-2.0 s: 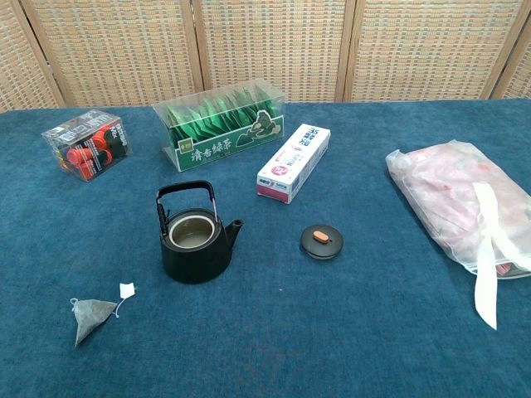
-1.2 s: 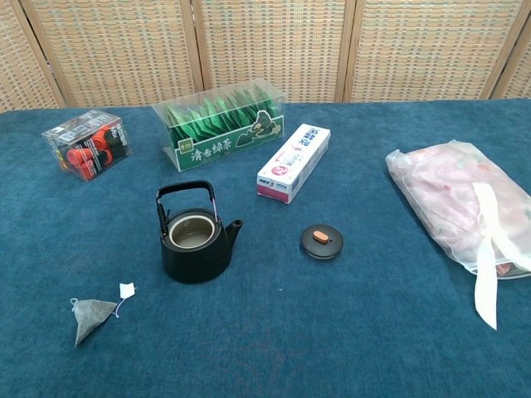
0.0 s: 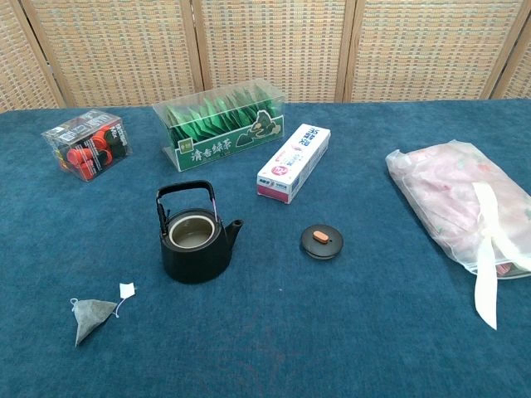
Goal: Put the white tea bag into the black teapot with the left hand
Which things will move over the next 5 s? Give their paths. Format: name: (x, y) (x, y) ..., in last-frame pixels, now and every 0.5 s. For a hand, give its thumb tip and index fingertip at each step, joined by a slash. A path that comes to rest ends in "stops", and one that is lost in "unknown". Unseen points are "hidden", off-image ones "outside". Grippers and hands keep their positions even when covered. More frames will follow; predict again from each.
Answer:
left robot hand: outside (0, 264)/(42, 196) (17, 294)/(88, 234) (46, 307)/(100, 274) (55, 289)/(114, 287) (62, 285)/(117, 287) (64, 278)/(116, 282) (77, 292)/(126, 295) (65, 282)/(114, 287) (28, 259)/(76, 263) (17, 224)/(65, 219)

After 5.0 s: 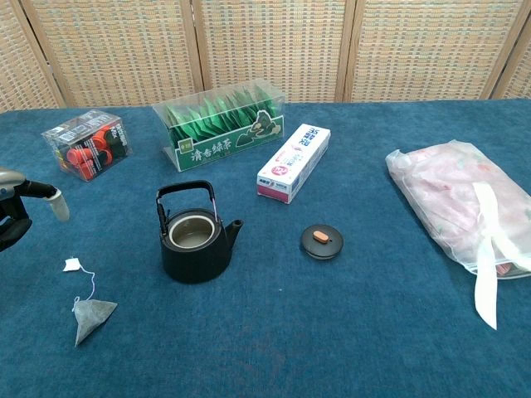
left robot hand: (17, 224)/(65, 219) (36, 238)/(53, 224) (41, 269)/(64, 232) (54, 276)/(73, 247) (66, 272)/(77, 255) (70, 269)/(78, 258) (72, 268)/(76, 262) (73, 269)/(76, 264) (75, 267)/(77, 264) (80, 256)/(80, 253) (97, 212)/(98, 210)

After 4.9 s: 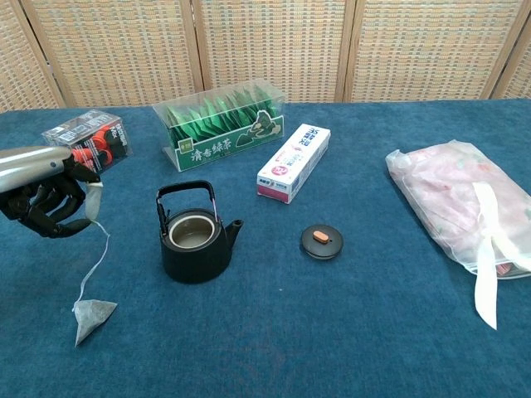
white tea bag: (91, 316) (118, 272) (196, 240) (224, 233) (185, 250) (184, 230) (189, 224) stops
left robot hand: (90, 221)/(91, 219) (124, 176)/(125, 172) (152, 146)/(153, 142) (165, 126)/(165, 121) (154, 117)/(155, 113) (151, 107)/(151, 104) (147, 134)/(148, 131) (129, 191)/(131, 188) (108, 238)/(111, 235) (96, 267)/(111, 258) (91, 267)/(139, 242)

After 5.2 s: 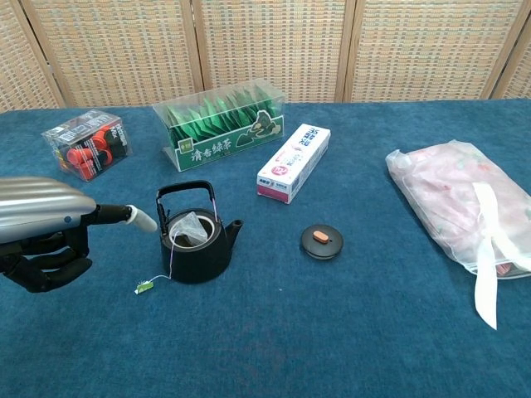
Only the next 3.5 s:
left robot hand: (90, 262)/(154, 229) (112, 237)/(178, 221) (139, 247)/(199, 238) (141, 251)/(198, 241) (148, 227)/(206, 214) (114, 220)/(183, 193) (45, 196)/(133, 123) outside

